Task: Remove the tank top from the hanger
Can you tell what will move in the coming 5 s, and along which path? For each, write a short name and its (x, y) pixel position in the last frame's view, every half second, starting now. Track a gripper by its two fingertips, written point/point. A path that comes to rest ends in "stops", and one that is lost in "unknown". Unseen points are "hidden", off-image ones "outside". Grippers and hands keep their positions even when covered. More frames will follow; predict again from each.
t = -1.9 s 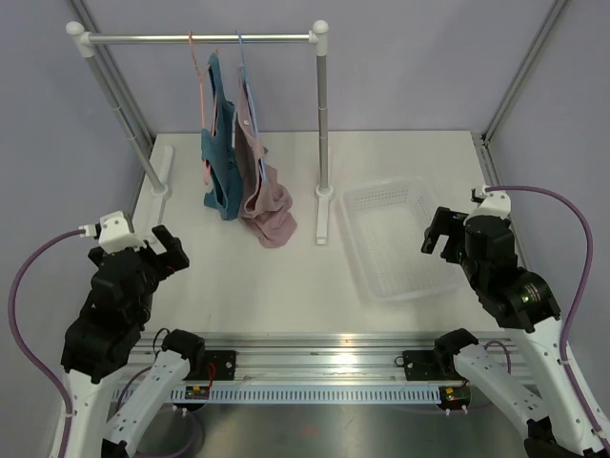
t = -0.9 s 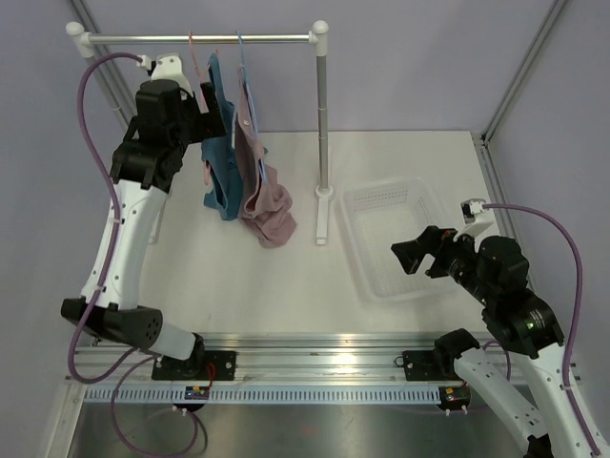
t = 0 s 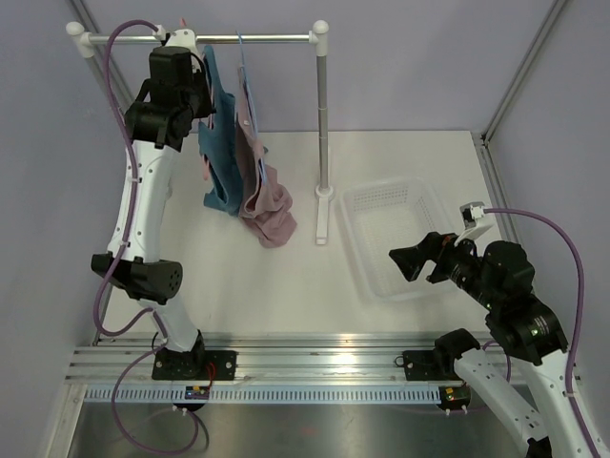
blue tank top: (220, 146) (204, 175) (210, 258) (228, 269) (236, 273) (238, 273) (240, 263) (258, 272) (284, 290) stops
pink hanger: (203, 101) (172, 133) (184, 242) (218, 271) (235, 284) (235, 281) (234, 253) (191, 132) (179, 179) (188, 143) (196, 108)
robot's left gripper: (201, 99)/(201, 99) (173, 119)/(174, 119) (183, 237)/(184, 237) (232, 290)/(232, 290) (242, 290)/(242, 291) (238, 288)/(239, 288) (233, 270)/(233, 271) (204, 156)/(204, 156) (184, 186)/(185, 186) (202, 153)/(202, 153) (202, 101)/(203, 101)
robot's right gripper: (391, 251)/(420, 246) (388, 249)/(416, 243) (356, 244)/(375, 237) (317, 279)/(331, 270) (274, 261)/(291, 249) (292, 240)/(292, 240) (311, 222)/(311, 222) (313, 223)/(313, 223) (297, 284)/(310, 273) (300, 280)/(325, 262) (306, 287)/(329, 267)

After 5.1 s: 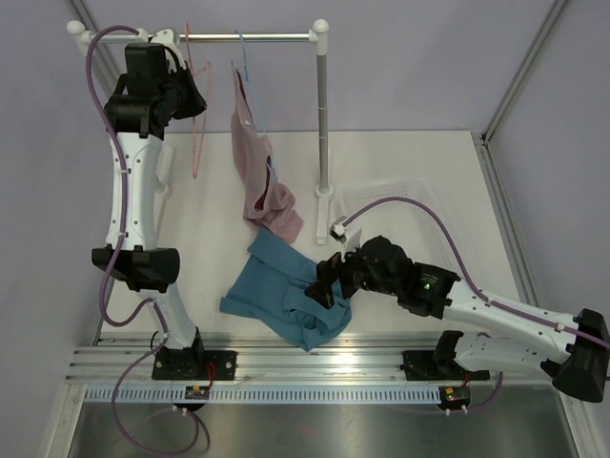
blue tank top: (288, 292) (288, 292) (284, 291) (323, 259) (374, 226) (391, 223) (415, 214) (396, 243) stops
robot's left gripper: (202, 103)/(203, 102) (177, 116)/(213, 106) (124, 195)/(165, 179) (154, 235)/(191, 223) (148, 234)/(185, 221) (149, 236)/(186, 222) (148, 236)/(185, 223) (137, 238)/(175, 222) (125, 238)/(167, 223) (131, 256)/(173, 246) (138, 256)/(179, 247)
robot's right gripper: (306, 291)/(329, 270) (296, 309)/(320, 289) (297, 296)/(298, 296) (323, 240)/(323, 239) (409, 170)/(410, 170) (410, 130)/(411, 129) (417, 128)/(428, 126) (406, 154)/(451, 149) (432, 207)/(478, 207) (441, 243)/(484, 244) (441, 243)/(484, 244)

